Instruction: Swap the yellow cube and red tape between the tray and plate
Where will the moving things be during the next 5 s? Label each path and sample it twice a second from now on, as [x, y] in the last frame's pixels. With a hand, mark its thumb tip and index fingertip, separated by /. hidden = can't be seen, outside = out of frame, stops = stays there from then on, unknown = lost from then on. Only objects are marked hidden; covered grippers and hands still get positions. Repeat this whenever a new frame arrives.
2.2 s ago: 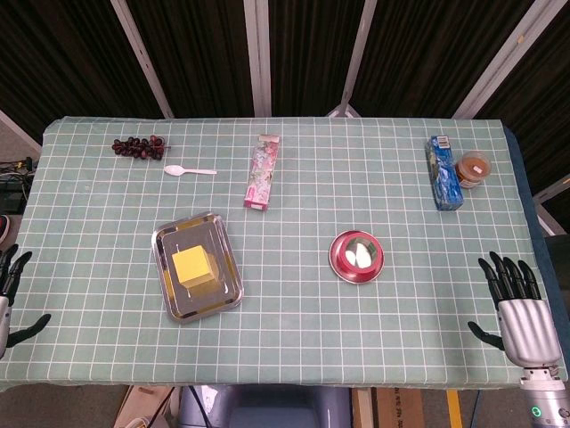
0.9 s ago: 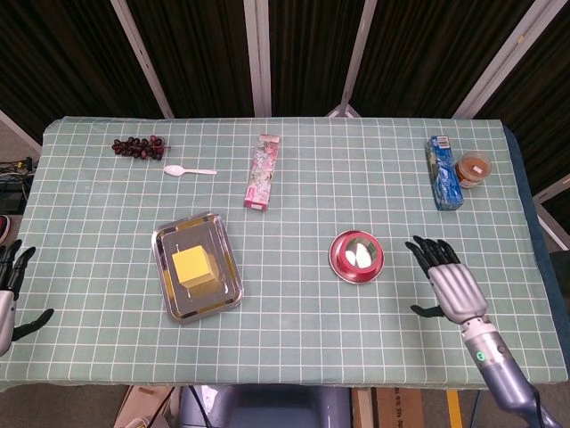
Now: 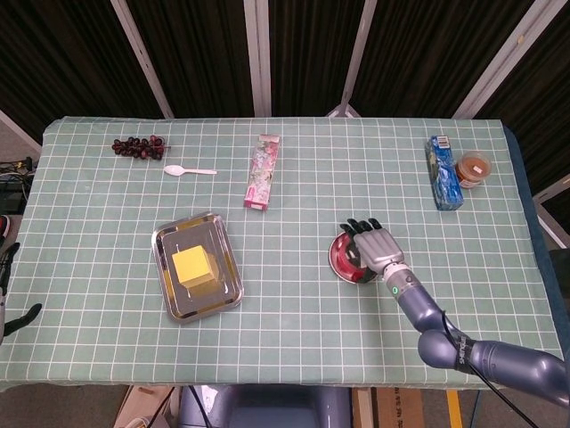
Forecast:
red tape roll: [358, 254] [355, 256] [333, 239] [294, 235] [274, 238] stops
left robot hand: [40, 305]/[18, 244] [45, 304]/[23, 243] [38, 303]/[15, 242] [38, 303]/[14, 242] [39, 303]/[17, 242] [50, 303]/[31, 241] [92, 294]/[91, 232] [152, 288]/[171, 229] [184, 288]/[211, 238] [194, 286]/[219, 246] [200, 279]/[218, 247]
right robot hand: [360, 281]/[341, 226] [358, 277]/[344, 234] [335, 260]/[319, 217] [296, 256]/[281, 212] [281, 258]/[262, 211] [337, 252]/[322, 197] [423, 301]/[420, 239] [462, 334]/[466, 271] [465, 332]/[472, 269] stops

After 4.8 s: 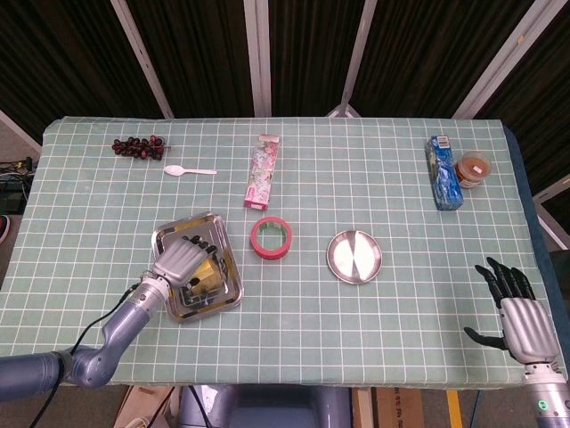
red tape roll: [271, 238] [271, 238] [271, 238] [271, 238] [271, 238] [271, 238] [271, 238] [272, 240] [275, 241] [263, 243] [201, 253]
yellow cube: [196, 266] [199, 263] [251, 278] [272, 284] stops
left robot hand: [197, 281]/[216, 249] [204, 276]/[221, 245] [253, 295]/[275, 267] [273, 311]/[305, 278] [263, 300]/[300, 259] [255, 268]/[287, 223] [259, 260]/[287, 215] [263, 263]/[291, 222] [268, 263]/[294, 226] [256, 264]/[283, 226] [191, 276]/[218, 234]
right robot hand: [465, 329]/[476, 267] [464, 328]/[476, 266] [470, 327]/[483, 264] [474, 325]/[488, 263] [476, 326]/[490, 264] [476, 326]/[489, 265] [475, 325]/[487, 265] [475, 325]/[488, 265] [475, 324]/[489, 264] [474, 323]/[489, 264] [468, 325]/[480, 266]

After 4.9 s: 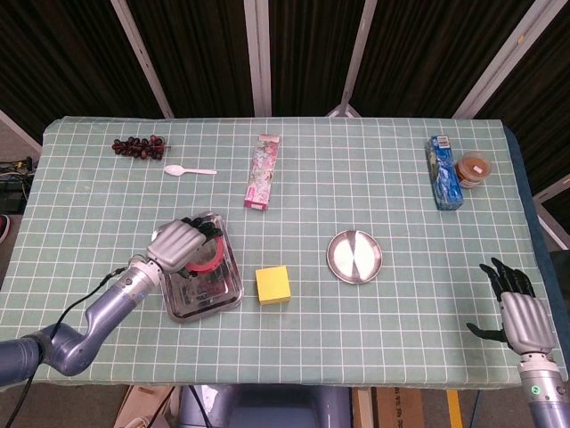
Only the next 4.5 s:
red tape roll: [202, 251] [195, 265] stops
yellow cube: [273, 284] [273, 284] [273, 284] [273, 284] [273, 284] [273, 284] [273, 284] [324, 247] [351, 249] [351, 248]
left robot hand: [193, 274]/[220, 233] [183, 286]/[210, 242] [164, 273]/[187, 221] [102, 292]/[106, 234] [83, 296]/[79, 239] [77, 292]/[69, 235] stops
right robot hand: [468, 325]/[480, 266] [468, 325]/[481, 266] [443, 326]/[444, 265] [353, 332]/[326, 277] [293, 328]/[258, 277] [277, 309]/[247, 262] [274, 300]/[256, 267] [322, 264]/[309, 228] [352, 266]/[338, 229] [358, 269]/[338, 224]

